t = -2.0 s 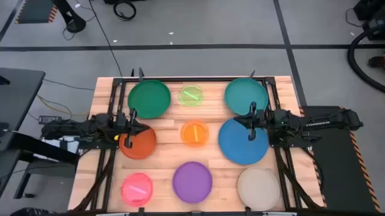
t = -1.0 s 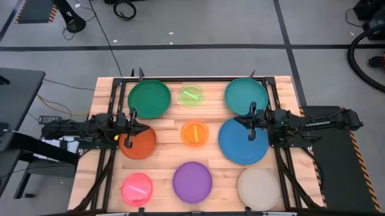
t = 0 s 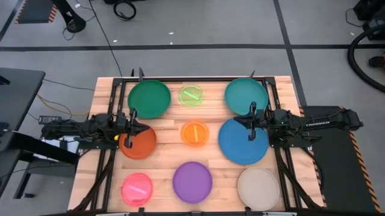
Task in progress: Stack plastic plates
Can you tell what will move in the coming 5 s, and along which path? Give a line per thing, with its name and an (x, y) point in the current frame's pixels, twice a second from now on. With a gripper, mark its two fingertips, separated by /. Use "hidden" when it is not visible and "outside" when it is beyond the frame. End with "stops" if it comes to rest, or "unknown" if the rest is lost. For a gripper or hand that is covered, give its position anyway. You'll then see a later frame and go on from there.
teal plate: (246, 97) (246, 97) (246, 97) (246, 97) (246, 97) (246, 97) (247, 96) (241, 97) stops
robot's right gripper: (233, 118)/(234, 118) (233, 118)/(234, 118) (235, 115)/(235, 114) (227, 114)/(227, 114) (214, 109)/(216, 104) (225, 102)/(230, 96) (226, 106)/(232, 102) (225, 106)/(230, 102) (220, 107)/(223, 102) (222, 109)/(225, 104) (225, 109)/(226, 108)

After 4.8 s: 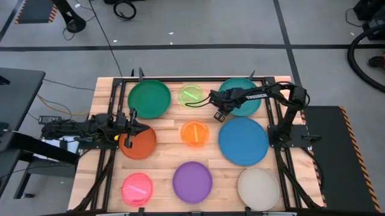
teal plate: (240, 97) (235, 97) (234, 116) (243, 140) (249, 142) (247, 138) stops
robot's left gripper: (149, 128)/(149, 128) (149, 128)/(149, 128) (149, 128)/(149, 128) (149, 128)/(149, 128) (149, 128)/(149, 128) (149, 128)/(149, 128) (149, 128)/(149, 128) (149, 128)/(149, 128) (149, 127)/(149, 128) (152, 119)/(152, 120) (163, 117)/(166, 121)
robot's right gripper: (224, 111)/(226, 108) (228, 106)/(228, 106) (231, 135)/(231, 135) (256, 176)/(255, 176) (248, 161)/(248, 161) (245, 159)/(245, 157) (242, 162)/(243, 156) (227, 158)/(227, 151) (211, 161)/(209, 153) (207, 151)/(206, 144) (202, 134)/(204, 126)

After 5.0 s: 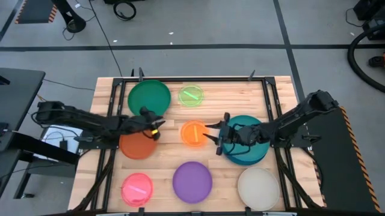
dark green plate: (149, 99) (149, 99) (148, 98) (158, 100) (164, 127) (166, 131) (173, 129) (180, 127) (184, 123) (207, 122) (237, 128)
robot's left gripper: (163, 117)/(166, 121) (160, 108)/(164, 114) (160, 112)/(161, 113) (169, 116)/(169, 117) (166, 149)/(166, 150) (165, 151)/(164, 152) (170, 149)/(170, 150) (176, 146)/(176, 147) (179, 143)/(178, 145) (163, 130)/(163, 140) (158, 128)/(159, 139)
robot's right gripper: (202, 134)/(204, 126) (196, 142)/(197, 134) (195, 140)/(196, 132) (195, 137)/(196, 129) (196, 155)/(195, 147) (192, 151)/(189, 142) (198, 154)/(193, 144) (196, 150)/(192, 142) (194, 144)/(193, 144) (211, 145)/(211, 145) (239, 149)/(239, 149)

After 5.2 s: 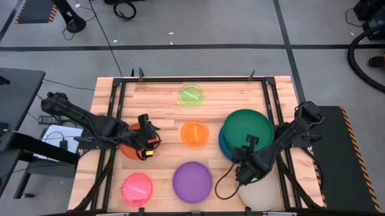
terracotta plate: (138, 142) (138, 142) (138, 142) (138, 142) (138, 142) (138, 139) (173, 145) (192, 148) (198, 149) (218, 140) (239, 133)
robot's left gripper: (161, 130)/(162, 140) (161, 131)/(163, 142) (164, 132)/(166, 143) (152, 144)/(156, 151) (149, 146)/(155, 151) (150, 147)/(152, 149) (169, 156)/(169, 157) (188, 166)/(188, 166) (190, 164)/(190, 165) (183, 154)/(181, 162) (165, 145)/(166, 153)
robot's right gripper: (240, 150)/(240, 150) (239, 154)/(240, 150) (235, 149)/(237, 143) (230, 153)/(232, 146) (230, 152)/(231, 145) (230, 154)/(231, 148) (214, 169)/(212, 162) (208, 172)/(206, 166) (205, 165)/(204, 161) (211, 159)/(211, 158) (239, 145)/(239, 145)

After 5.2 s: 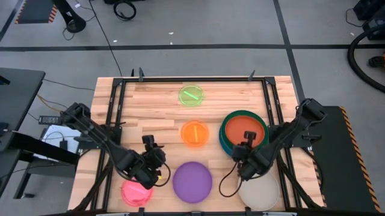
beige plate: (259, 189) (259, 189) (259, 189) (259, 189) (259, 189) (259, 189) (257, 184) (250, 157) (246, 133) (247, 126) (247, 127)
robot's left gripper: (164, 147)/(165, 154) (171, 151)/(172, 158) (168, 147)/(170, 155) (170, 148)/(171, 155) (168, 153)/(169, 160) (163, 163)/(163, 171) (159, 168)/(160, 176) (160, 166)/(160, 174) (172, 170)/(172, 178) (177, 164)/(177, 172) (178, 161)/(177, 169)
robot's right gripper: (238, 145)/(239, 145) (238, 145)/(238, 144) (242, 147)/(243, 141) (247, 179)/(247, 172) (249, 208)/(252, 201) (244, 204)/(249, 199) (242, 199)/(243, 198) (238, 199)/(238, 198) (245, 145)/(245, 144) (245, 141)/(245, 141) (238, 152)/(239, 146)

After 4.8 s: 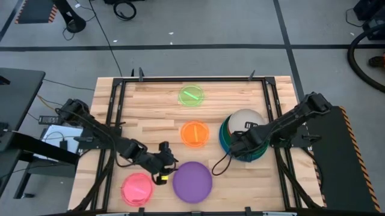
purple plate: (192, 182) (192, 182) (192, 182) (193, 178) (231, 136) (245, 126) stops
small translucent orange plate: (195, 134) (195, 134) (195, 134) (195, 134) (195, 134) (195, 134) (195, 134) (195, 134) (193, 132) (191, 115) (189, 94)
robot's left gripper: (178, 162)/(178, 170) (176, 158)/(175, 166) (171, 147)/(170, 155) (165, 144)/(164, 152) (160, 142)/(160, 150) (158, 152)/(156, 160) (160, 141)/(160, 149) (158, 138)/(158, 145) (156, 137)/(157, 144) (151, 134)/(151, 141) (151, 134)/(151, 141)
robot's right gripper: (245, 145)/(245, 141) (221, 176)/(219, 170) (212, 195)/(208, 191) (209, 192)/(208, 191) (233, 151)/(233, 150) (245, 142)/(245, 141) (216, 146)/(216, 139) (207, 147)/(204, 142) (204, 141)/(203, 138) (192, 129)/(192, 129) (192, 100)/(192, 100)

